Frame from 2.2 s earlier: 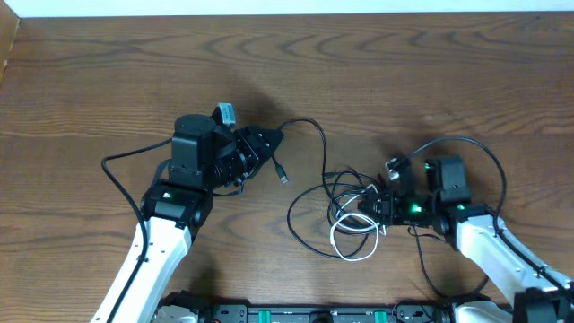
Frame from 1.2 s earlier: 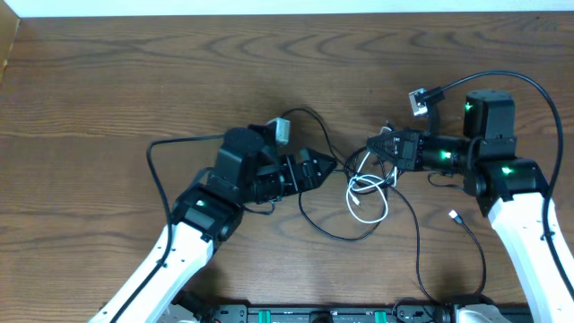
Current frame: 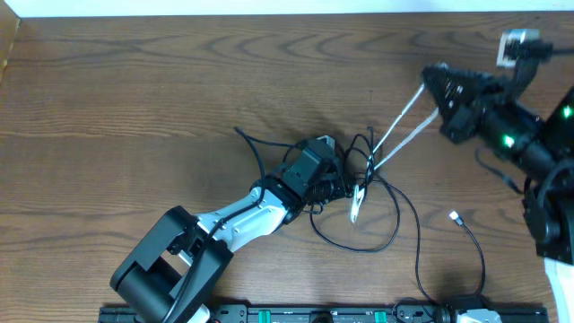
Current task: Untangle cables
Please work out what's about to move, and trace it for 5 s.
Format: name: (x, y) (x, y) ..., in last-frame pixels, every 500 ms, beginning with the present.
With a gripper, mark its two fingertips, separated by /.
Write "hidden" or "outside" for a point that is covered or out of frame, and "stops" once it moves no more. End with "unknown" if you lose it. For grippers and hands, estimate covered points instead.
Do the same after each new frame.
black cable: (376, 195) (361, 187) (357, 180) stops
white cable: (394, 146) (348, 184) (336, 157) (335, 158) (334, 161) (326, 156) (341, 148) (349, 152) (345, 158) (342, 162) (339, 162)
robot's left gripper: (346, 183)/(353, 181) (319, 185)/(321, 184) (328, 160)/(329, 159) (335, 164)/(336, 163) stops
robot's right gripper: (429, 68)/(429, 68) (508, 64)/(513, 67) (405, 134)/(428, 137) (346, 170)/(365, 163) (336, 176)/(336, 176) (320, 173)/(320, 173) (360, 128)/(360, 128) (383, 138)/(383, 138) (371, 159)/(371, 159) (356, 189)/(356, 189) (353, 198)/(353, 198)

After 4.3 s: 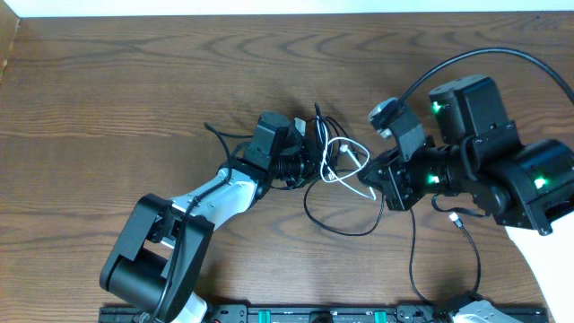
robot's right gripper: (360, 177)/(360, 177) (355, 196)/(355, 196) (353, 205)/(353, 205) (347, 198)/(365, 191) (359, 158)/(385, 154) (360, 155)/(380, 152) (371, 165)/(404, 161) (373, 164)/(409, 164) (368, 165)/(414, 166) (367, 168)/(417, 169) (367, 168)/(417, 169)

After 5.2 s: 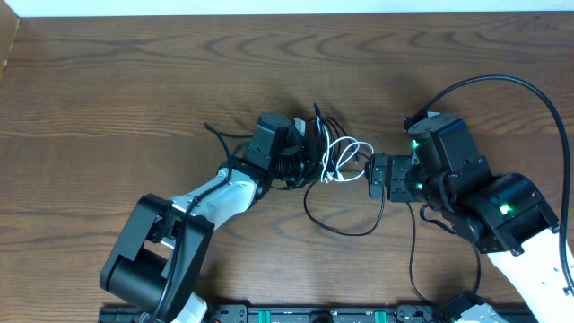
robot's left gripper: (334, 163)/(335, 162) (335, 164)/(336, 163) (334, 166)/(335, 165) (334, 166)/(335, 165) (334, 166)/(335, 165) (334, 166)/(336, 165) (346, 175)/(347, 175) (342, 169)/(343, 168) (337, 173)/(338, 172) stops
robot's right gripper: (367, 168)/(417, 169) (367, 168)/(417, 169) (367, 168)/(417, 169) (356, 155)/(403, 148) (345, 159)/(384, 145) (334, 132)/(371, 120) (334, 126)/(353, 118) (350, 126)/(361, 122) (403, 119)/(403, 119) (398, 131)/(415, 129) (345, 155)/(367, 144)

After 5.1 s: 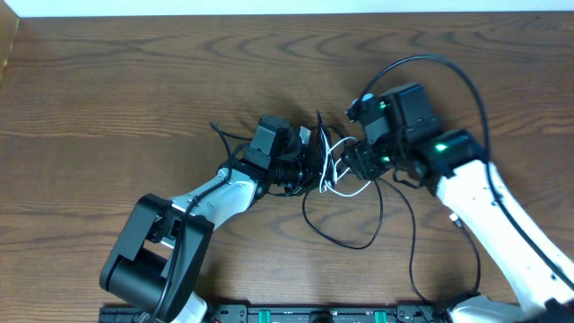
black cable: (355, 189) (357, 189) (351, 196) (346, 194) (342, 193) stops
white cable: (342, 164) (353, 161) (381, 155) (408, 165) (435, 174) (462, 183) (439, 177) (429, 174) stops
robot's left gripper: (336, 176)/(337, 175) (335, 176)/(337, 175) (298, 188)/(299, 187) (271, 179)/(273, 178) (256, 179)/(274, 162) (251, 179)/(278, 155) (256, 166)/(290, 154) (295, 176)/(335, 180) (315, 186)/(354, 194) (325, 197)/(359, 207) (325, 196)/(358, 206)
robot's right gripper: (342, 156)/(363, 145) (392, 115)/(392, 115) (527, 132)/(527, 132) (556, 160)/(556, 160) (538, 158)/(538, 158) (507, 180)/(507, 180) (504, 180)/(506, 182) (502, 182)/(506, 185) (500, 181)/(506, 186) (498, 181)/(507, 189) (494, 181)/(509, 194)

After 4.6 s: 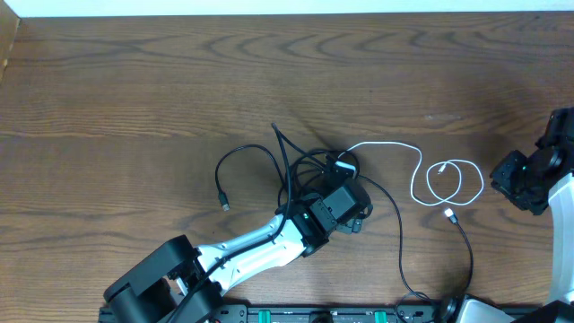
black cable: (339, 191) (339, 191) (339, 190) (338, 195) (346, 199) (350, 202) (348, 188) (349, 172) (351, 164) stops
white cable: (429, 174) (428, 174) (428, 174) (424, 175) (422, 175) (429, 179) (403, 170) (387, 156) (379, 150) stops
robot's left gripper: (325, 197)/(359, 207) (324, 195)/(358, 205) (324, 195)/(356, 204) (338, 200)/(340, 200) (348, 192)/(350, 193) (352, 184)/(353, 185) (335, 160)/(336, 160) (332, 129)/(332, 129) (334, 120)/(335, 120) (337, 114)/(337, 114) (319, 102)/(319, 102)
robot's right gripper: (497, 182)/(507, 191) (494, 181)/(509, 194) (493, 180)/(510, 195) (490, 181)/(511, 200) (430, 162)/(452, 174) (383, 159)/(408, 158) (383, 144)/(416, 166) (389, 146)/(427, 167) (387, 137)/(419, 165) (377, 124)/(399, 158) (405, 163)/(405, 163)

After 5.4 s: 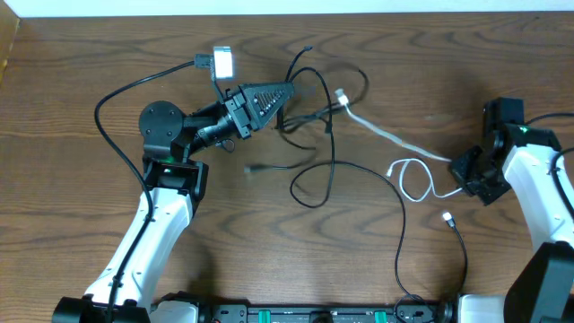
black cable: (336, 154) (339, 156) (317, 165) (322, 170) (326, 176) (348, 189) (388, 213) (393, 217) stops
white cable: (408, 162) (384, 169) (378, 178) (409, 192) (439, 205) (450, 203) (482, 172) (534, 94) (569, 169) (570, 177) (570, 180)
robot's left gripper: (292, 86)/(292, 87) (317, 99)/(318, 99) (261, 103)/(262, 102) (252, 112)/(253, 111) (266, 133)/(269, 131) (286, 154)/(287, 154) (318, 200)/(320, 200) (319, 212)/(321, 212) (316, 210)/(320, 209) (315, 207)/(320, 206) (310, 205)/(320, 203)
robot's right gripper: (463, 186)/(463, 186) (390, 164)/(390, 164) (403, 184)/(403, 184) (458, 171)/(458, 171) (461, 174)/(461, 174) (473, 169)/(473, 169) (496, 130)/(496, 130) outside outside outside outside

